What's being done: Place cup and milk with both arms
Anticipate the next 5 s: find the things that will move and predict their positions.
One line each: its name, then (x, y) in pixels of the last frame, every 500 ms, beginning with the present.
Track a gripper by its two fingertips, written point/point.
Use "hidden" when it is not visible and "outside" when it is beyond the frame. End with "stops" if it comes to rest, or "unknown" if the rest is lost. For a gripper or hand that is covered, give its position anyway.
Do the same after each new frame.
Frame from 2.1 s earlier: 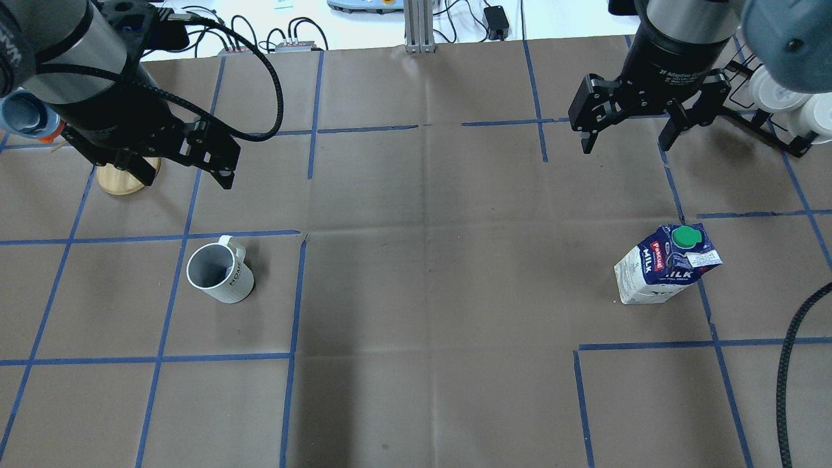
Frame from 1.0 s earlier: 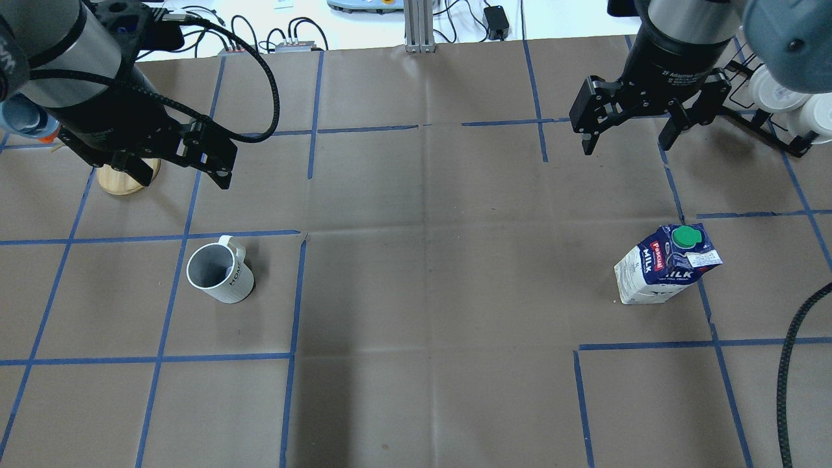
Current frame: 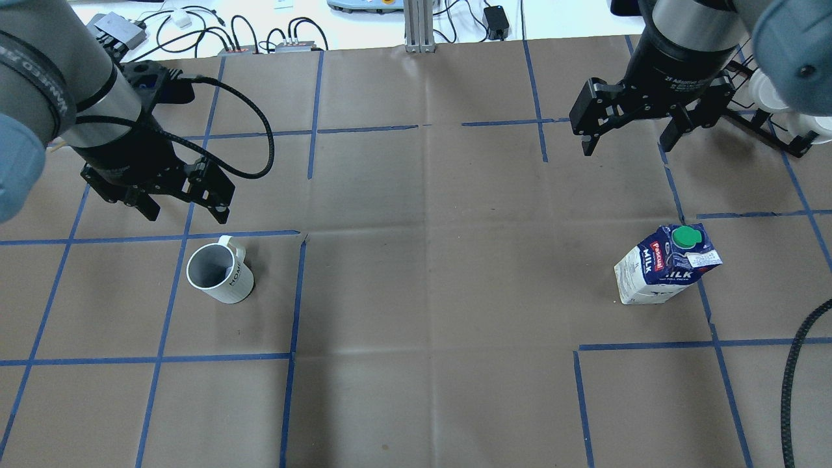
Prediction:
white mug: (221, 272) (221, 272) (221, 272) (221, 272) (222, 269) (227, 244) (288, 192) (356, 155) (384, 144) (397, 147) (398, 151)
robot's left gripper: (160, 216)/(224, 218) (158, 251)/(211, 254) (159, 263)/(208, 264) (170, 270)/(216, 270) (192, 274)/(207, 274) (203, 255)/(205, 255) (253, 194)/(255, 194) (334, 157)/(336, 157) (365, 141)/(367, 141) (375, 146)/(377, 146) (377, 150)/(379, 150)

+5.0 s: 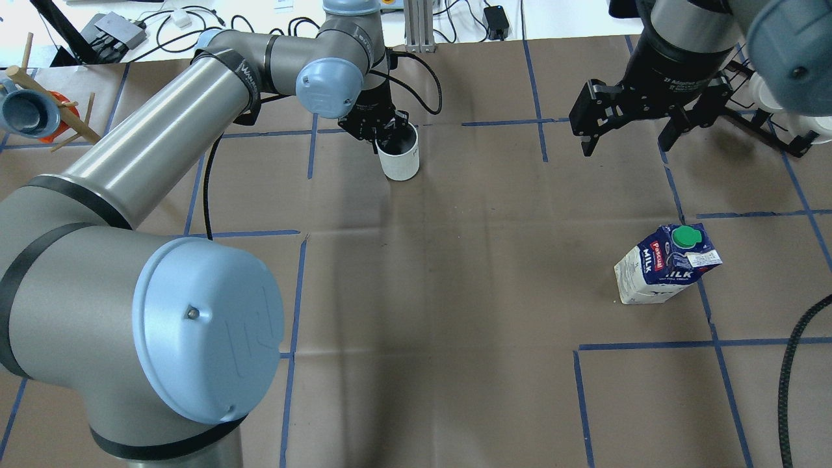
robot's left gripper: (377, 150)/(379, 150) (371, 151)/(384, 151) (345, 130)/(389, 130) (290, 123)/(349, 125) (194, 166)/(267, 166) (167, 189)/(241, 186) (155, 187)/(228, 181) stops
robot's right gripper: (588, 150)/(659, 146) (589, 150)/(660, 146) (616, 147)/(685, 138) (697, 156)/(765, 147) (696, 196)/(763, 191) (671, 223)/(733, 221) (660, 238)/(720, 237) (653, 252)/(711, 251) (653, 244)/(708, 243) (657, 247)/(702, 246) (657, 249)/(701, 248)

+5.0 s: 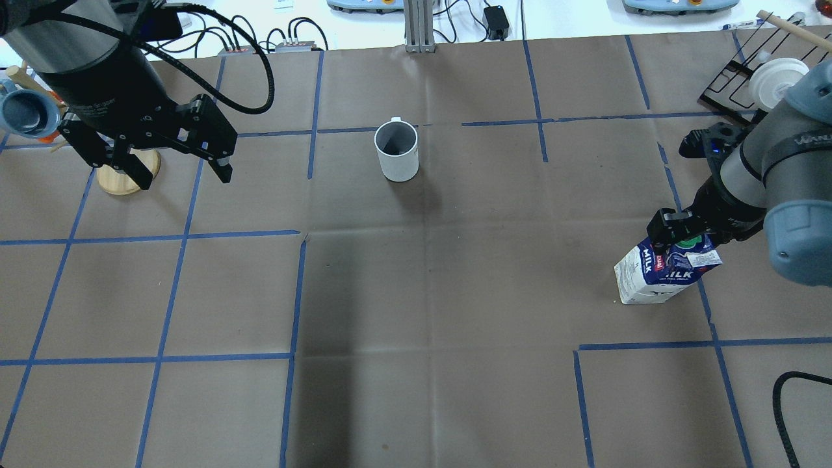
blue and white milk carton with green cap: (664, 265) (666, 257) (681, 221) (631, 156) (567, 133) (497, 129) (441, 127) (442, 133) stops
robot's left gripper: (153, 185)/(226, 178) (154, 180)/(228, 174) (155, 179)/(228, 174) (156, 179)/(228, 174) (158, 173)/(230, 169) (159, 171)/(230, 169) stops
robot's right gripper: (657, 249)/(701, 248) (665, 247)/(693, 246) (687, 204)/(715, 203) (654, 132)/(682, 128) (523, 87)/(549, 85) (448, 90)/(472, 88) (430, 105)/(453, 104) (422, 98)/(470, 95) (441, 85)/(494, 80) (512, 82)/(574, 73) (587, 126)/(658, 119)

